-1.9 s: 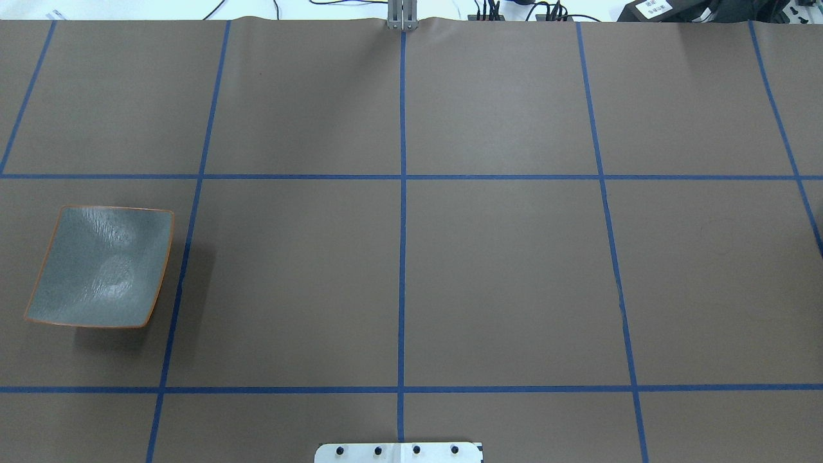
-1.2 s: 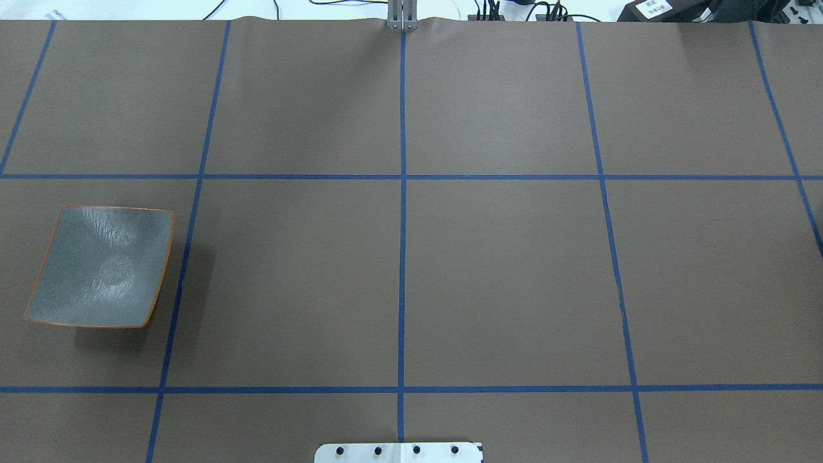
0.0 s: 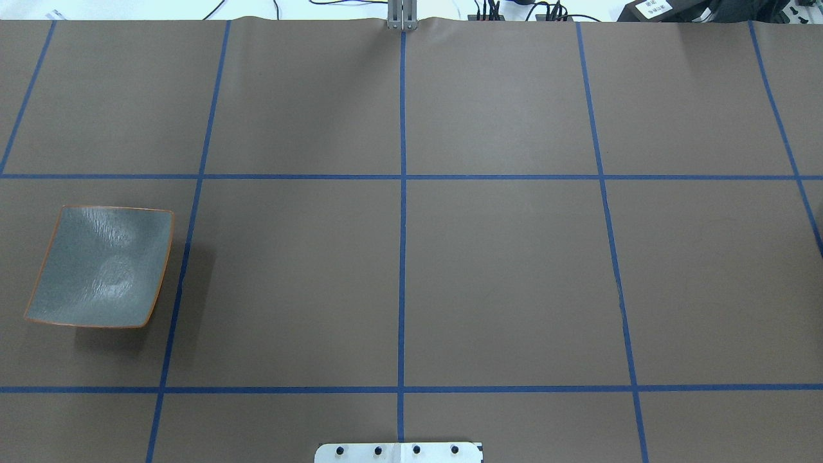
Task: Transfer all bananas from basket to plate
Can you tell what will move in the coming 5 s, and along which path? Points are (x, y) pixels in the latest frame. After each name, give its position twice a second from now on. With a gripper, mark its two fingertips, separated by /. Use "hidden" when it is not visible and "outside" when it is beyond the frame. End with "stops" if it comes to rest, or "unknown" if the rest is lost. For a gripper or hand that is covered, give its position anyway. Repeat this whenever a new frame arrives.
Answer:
slender yellow banana: hidden hidden (814, 63) (730, 85) (588, 108) (509, 140) (468, 159) (458, 157) (452, 159) stops
robot's left gripper: outside outside outside (74, 97)/(126, 74) (225, 116)/(276, 86) (328, 131)/(380, 98) (388, 137)/(438, 101) (401, 142)/(451, 106) (417, 151)/(465, 112) (425, 155)/(470, 119) (442, 149)/(461, 133)
robot's right gripper: outside outside outside (748, 103)/(760, 109) (593, 123)/(611, 128) (503, 163)/(522, 171) (467, 181)/(487, 190) (457, 180)/(478, 189) (448, 180)/(469, 189) stops

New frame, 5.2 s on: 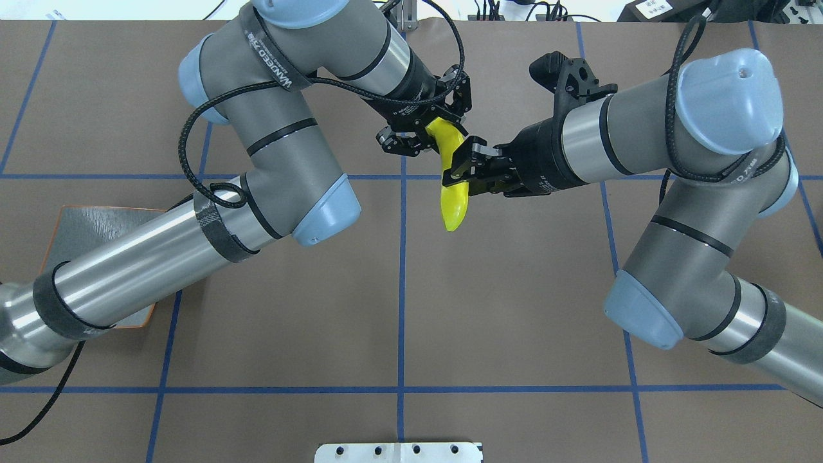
slender yellow banana: (451, 165) (451, 167) (419, 171) (245, 182) (112, 223) (69, 247) (67, 252) (73, 260) (82, 261) (93, 259) (96, 258)
robot's left gripper: (442, 149)/(462, 133) (442, 149)/(462, 133) (395, 158)/(414, 142) (251, 160)/(269, 146) (107, 199)/(127, 192) (80, 218)/(101, 212) (77, 224)/(98, 219) (84, 236)/(105, 231) (76, 242)/(107, 236) (70, 243)/(113, 236) (67, 231)/(115, 221)
robot's right gripper: (448, 180)/(469, 188) (452, 169)/(497, 187) (510, 180)/(555, 200) (589, 171)/(633, 189) (623, 159)/(667, 176) (640, 149)/(684, 166) (640, 149)/(684, 166) (640, 147)/(684, 165) (647, 140)/(690, 158) (659, 131)/(702, 152) (705, 117)/(748, 140)

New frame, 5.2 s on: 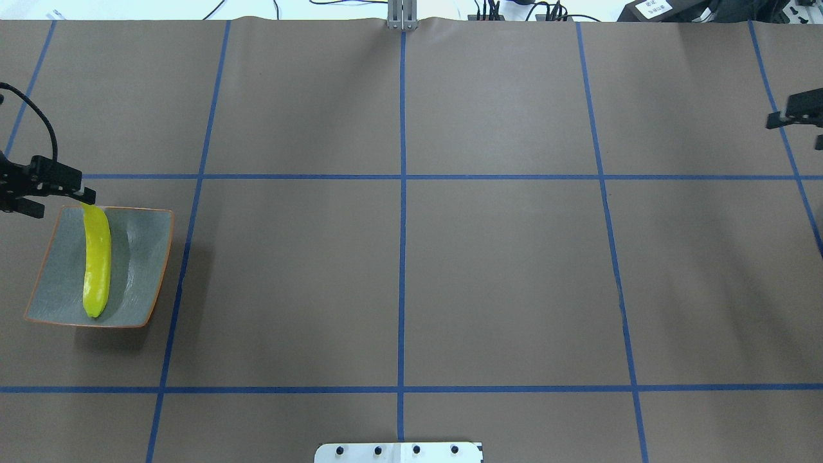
robot's left gripper: (49, 214)/(96, 202) (26, 194)/(73, 183) (24, 192)/(72, 180) (25, 190)/(73, 178) (24, 190)/(72, 178) (24, 190)/(72, 179) (20, 189)/(68, 177) (17, 186)/(64, 173) (16, 185)/(63, 173) (16, 185)/(64, 173) (23, 182)/(72, 169)
robot's right gripper: (760, 121)/(805, 141) outside outside outside outside outside outside outside outside outside outside

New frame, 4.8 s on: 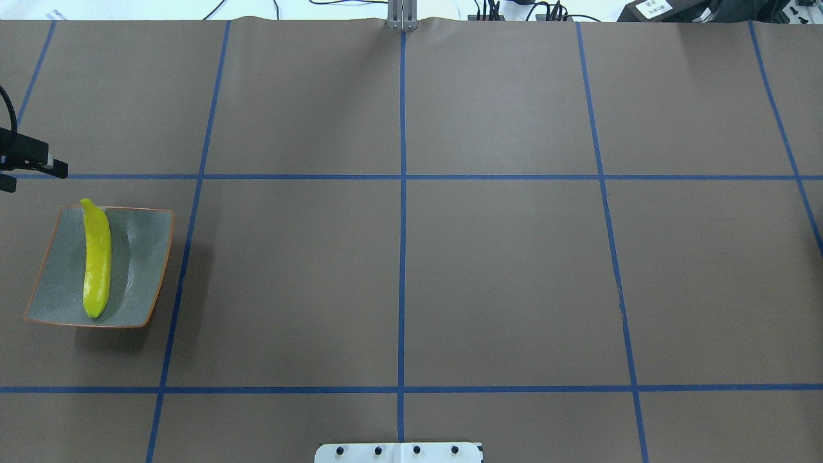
thick curved yellow banana: hidden hidden (789, 87) (628, 85) (486, 112) (451, 108) (442, 108) (433, 108) (431, 108) (431, 108) (412, 115)
robot's left gripper: (18, 185)/(66, 173) (51, 160)/(100, 141) (149, 120)/(195, 89) (243, 116)/(289, 79) (328, 118)/(373, 76) (376, 113)/(419, 66) (397, 107)/(437, 58) (405, 108)/(443, 61) (420, 104)/(442, 77) (424, 102)/(442, 80) (400, 112)/(418, 90)
robot's right gripper: outside outside outside (613, 117)/(634, 129) (493, 140)/(515, 155) (448, 136)/(469, 155) (435, 131)/(455, 152) (428, 126)/(448, 149) (426, 123)/(446, 147) (428, 118)/(455, 151) (517, 116)/(550, 162)

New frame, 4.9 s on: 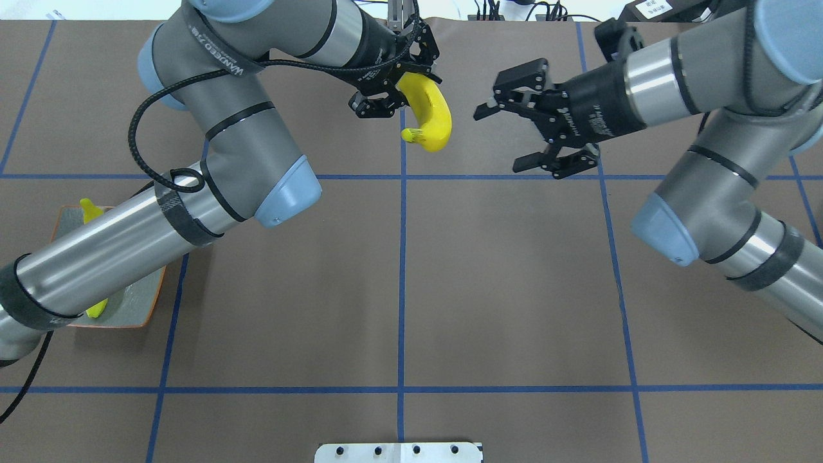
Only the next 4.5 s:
thick curved yellow banana: (428, 108) (315, 156) (196, 206) (147, 221) (115, 234) (105, 241) (111, 244) (122, 251) stops
robot's left gripper: (409, 107)/(427, 85) (311, 146)/(329, 126) (196, 188)/(215, 173) (152, 203)/(171, 191) (118, 216)/(138, 206) (105, 222)/(126, 212) (108, 224)/(129, 215) (103, 227)/(135, 213) (95, 226)/(141, 207) (66, 204)/(112, 184)
robot's right gripper: (496, 117)/(530, 164) (645, 126)/(675, 160) (711, 133)/(741, 158) (727, 128)/(757, 153) (728, 124)/(759, 149) (729, 125)/(760, 150) (730, 126)/(760, 151) (733, 124)/(763, 150) (748, 115)/(777, 142) (808, 137)/outside

